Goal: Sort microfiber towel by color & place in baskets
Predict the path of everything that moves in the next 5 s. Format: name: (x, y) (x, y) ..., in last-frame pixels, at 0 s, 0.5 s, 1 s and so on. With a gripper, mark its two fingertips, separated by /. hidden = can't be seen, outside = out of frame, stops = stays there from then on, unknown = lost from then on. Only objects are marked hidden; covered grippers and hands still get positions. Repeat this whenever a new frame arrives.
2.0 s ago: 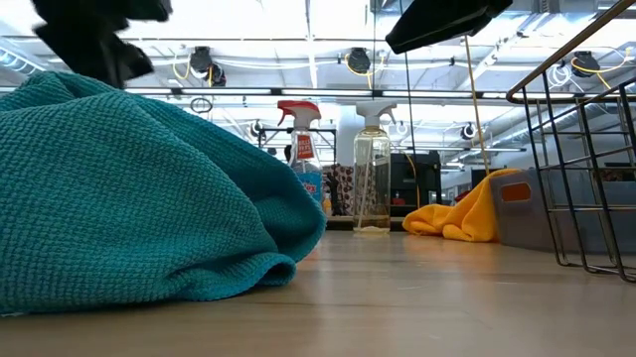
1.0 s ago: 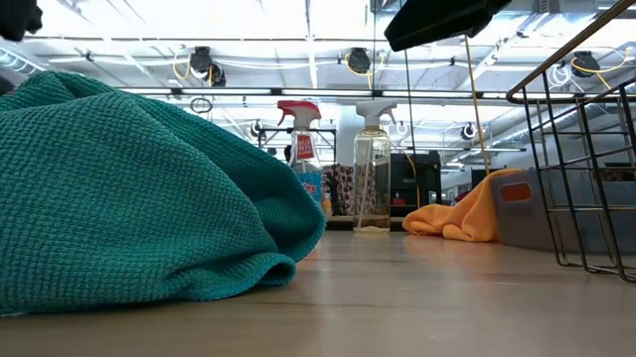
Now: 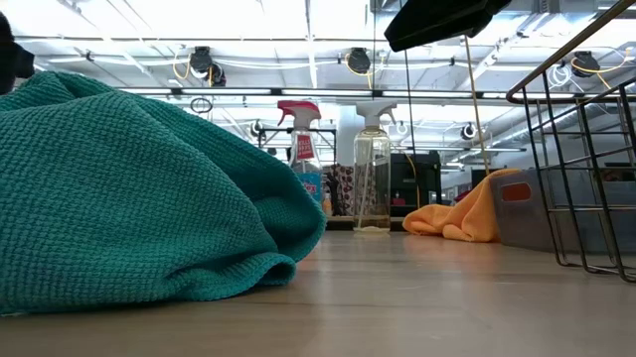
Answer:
green towel: hidden hidden (64, 42) (120, 42) (122, 42) (119, 54) (113, 63) (104, 69) (111, 89) (111, 117) (104, 149)
robot's left gripper: outside outside outside outside outside outside outside outside (136, 40)/(136, 39) (127, 70)/(127, 69) (113, 122)/(113, 122)
robot's right gripper: (387, 38)/(392, 48) (389, 34)/(394, 45) (405, 16)/(407, 31) (404, 19)/(405, 29) (404, 19)/(404, 29) (400, 11)/(401, 24) (397, 13)/(399, 25) (396, 15)/(398, 27) (394, 12)/(397, 25) (387, 18)/(389, 29) (386, 25)/(386, 29)

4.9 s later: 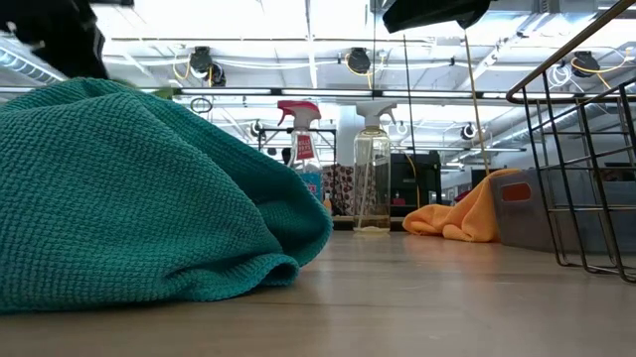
robot's left gripper: (118, 109)/(118, 109) (110, 156)/(109, 156) (93, 206)/(92, 206) (94, 205)/(87, 204) (104, 125)/(94, 124) (179, 119)/(176, 124) (154, 180)/(150, 184) (148, 212)/(146, 220) (137, 219)/(137, 219) (171, 159)/(171, 159) (216, 94)/(216, 94)
robot's right gripper: (386, 24)/(386, 29) (386, 25)/(387, 29) (388, 30)/(388, 34) (391, 52)/(391, 56) (391, 52)/(391, 55) (391, 36)/(390, 41) (434, 59)/(430, 63) (435, 39)/(431, 44) (436, 38)/(433, 44) (421, 28)/(419, 33) outside

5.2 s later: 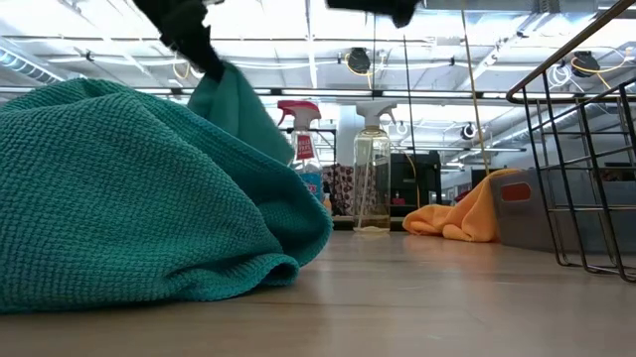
teal towel: (235, 131) (260, 89) (276, 71) (283, 86) (311, 82) (378, 64) (467, 56) (542, 63) (584, 75) (593, 89) (589, 103)
robot's left gripper: (227, 76)/(227, 76) (247, 32)/(247, 32) (279, 8)/(279, 8) (291, 7)/(291, 6) (283, 21)/(286, 10) (281, 20)/(285, 1) (290, 39)/(296, 23) (311, 39)/(319, 21) (317, 33)/(326, 14) (318, 39)/(327, 20) (320, 50)/(330, 34)
robot's right gripper: outside/(327, 4) (290, 30)/(308, 49) (276, 23)/(288, 50) (273, 37)/(277, 46) (284, 43)/(284, 44) (339, 11)/(339, 11) (425, 13)/(425, 13) (497, 44)/(497, 44) (560, 66)/(559, 67) (587, 71)/(586, 72) (581, 73)/(580, 74)

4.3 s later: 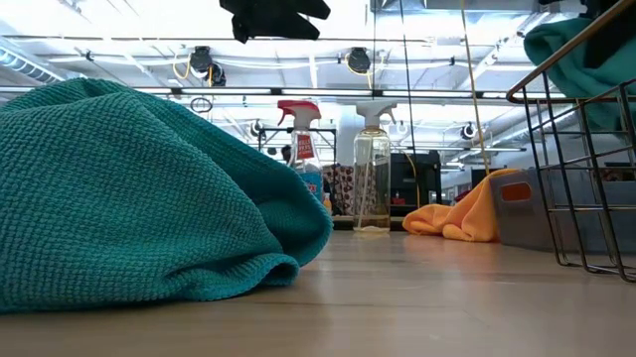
teal towel: (594, 83) (590, 97) (586, 111) (582, 125) (580, 159) (576, 191) (574, 205) (574, 207) (576, 210) stops
robot's left gripper: (317, 33)/(326, 14) (320, 51)/(330, 35) (320, 50)/(330, 34) (320, 50)/(330, 34) (320, 48)/(330, 32) (320, 50)/(329, 33) (321, 49)/(330, 30) (320, 50)/(328, 31) (314, 58)/(321, 40) stops
robot's right gripper: (589, 70)/(588, 71) (575, 74)/(575, 74) (559, 79)/(559, 80) (556, 116)/(556, 116) (560, 156)/(560, 156) (578, 197)/(578, 197) (579, 214)/(579, 214) (594, 190)/(596, 189) (628, 151)/(629, 153) outside (628, 217)/(628, 217)

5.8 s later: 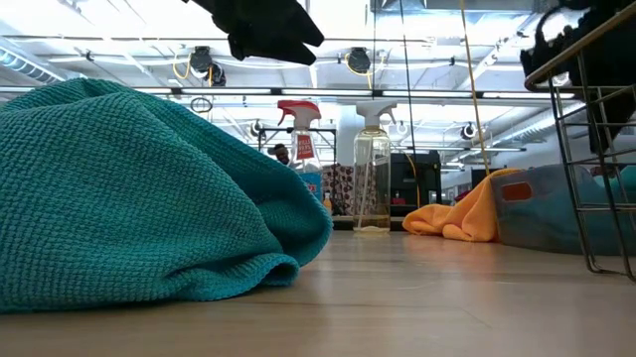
teal towel: (141, 202) (141, 202) (141, 202) (141, 202) (141, 202) (141, 206) (144, 219) (176, 212) (244, 170) (312, 129) (340, 119)
robot's left gripper: (312, 58)/(319, 40) (284, 65)/(275, 41) (259, 83)/(238, 46) (187, 47)/outside (186, 96)/(114, 48) (150, 132)/(21, 70) (115, 265)/outside (88, 244)/(82, 245) (253, 74)/(252, 74) (305, 75)/(305, 75) (312, 81)/(311, 80)
robot's right gripper: (596, 154)/(596, 154) (581, 134)/(582, 136) (541, 112)/(542, 116) (502, 80)/(503, 87) (487, 59)/(487, 69) (487, 60)/(487, 69) (487, 60)/(487, 69) (486, 56)/(485, 66) (466, 26)/(462, 42) outside/(395, 24) outside/(367, 36)

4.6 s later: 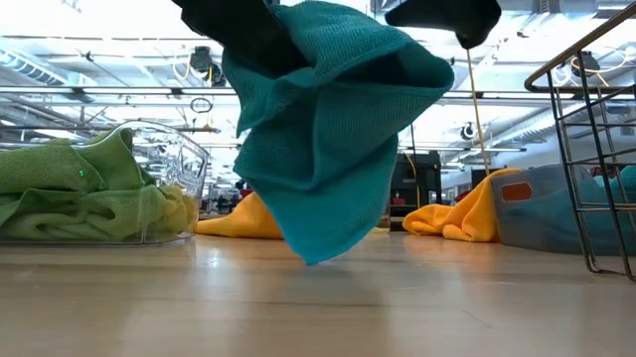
teal towel: (326, 121) (343, 119) (361, 116) (367, 118) (401, 111) (502, 104) (574, 125) (581, 154) (585, 179) (586, 188) (588, 197)
robot's left gripper: (308, 78)/(307, 78) (316, 81)/(315, 81) (343, 67)/(343, 67) (350, 73)/(350, 73) (319, 91)/(325, 80) (305, 95)/(313, 83) (306, 98)/(314, 87) (306, 98)/(314, 87) (309, 96)/(318, 83) stops
robot's right gripper: outside/(388, 20) outside/(362, 40) (357, 7)/(356, 64) (356, 64)/(358, 76) (386, 62)/(386, 63) (495, 66)/(495, 66) (567, 96)/(567, 97) (583, 136)/(583, 136) (596, 177)/(597, 177) (591, 196)/(592, 196) (598, 217)/(600, 218)

